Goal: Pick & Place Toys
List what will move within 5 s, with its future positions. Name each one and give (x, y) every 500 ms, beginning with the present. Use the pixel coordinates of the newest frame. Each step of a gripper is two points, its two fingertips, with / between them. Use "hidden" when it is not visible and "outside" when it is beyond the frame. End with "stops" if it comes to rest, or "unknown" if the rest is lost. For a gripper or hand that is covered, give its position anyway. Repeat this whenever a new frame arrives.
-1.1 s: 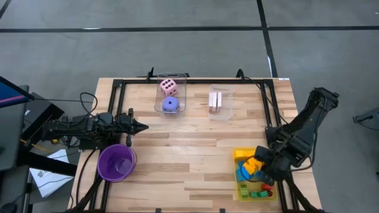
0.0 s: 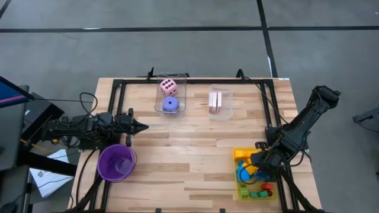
robot's right gripper: (258, 169)/(257, 166) (259, 171)/(257, 164) (248, 151)/(248, 146) (234, 129)/(234, 129) (233, 122)/(233, 122) (237, 126)/(237, 126) stops

